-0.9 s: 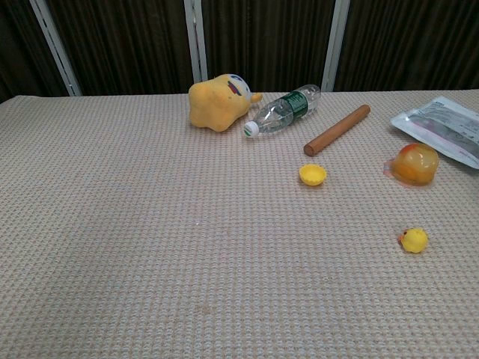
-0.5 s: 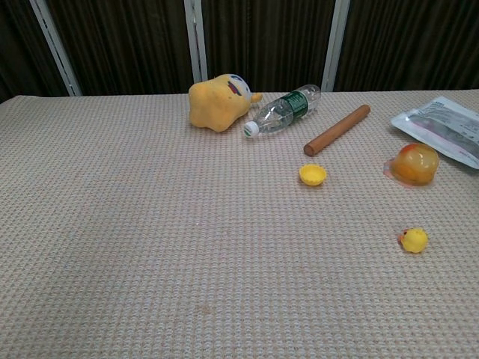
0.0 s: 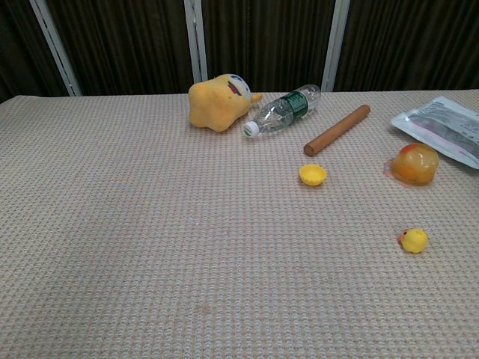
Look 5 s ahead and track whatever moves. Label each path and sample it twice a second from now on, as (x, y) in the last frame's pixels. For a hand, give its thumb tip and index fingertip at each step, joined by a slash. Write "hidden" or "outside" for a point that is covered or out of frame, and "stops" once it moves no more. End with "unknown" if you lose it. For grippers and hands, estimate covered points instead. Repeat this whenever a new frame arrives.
robot hand: outside outside outside (411, 251)/(391, 202) (378, 242)/(369, 210) (372, 248)/(362, 218) (381, 244)/(372, 219) (389, 249)/(378, 224) (399, 253)/(387, 227) (410, 254)/(399, 230) (409, 250)/(400, 228)

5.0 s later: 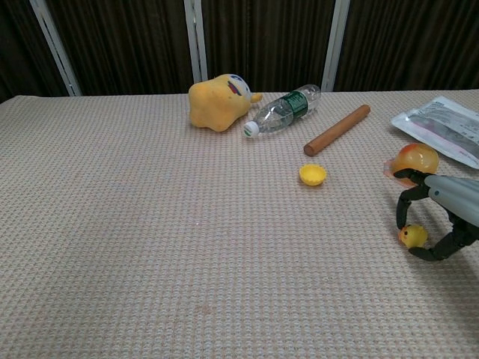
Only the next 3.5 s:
small yellow toy duck: (413, 236) (390, 203) (359, 184) (332, 174) (323, 171) (319, 173) stops
robot hand: (409, 250)/(400, 228) (385, 216)/(377, 195) (354, 197)/(347, 178) (328, 186)/(321, 169) (318, 181)/(312, 166) (314, 183)/(308, 169) (306, 184)/(297, 165) (315, 189)/(292, 137)

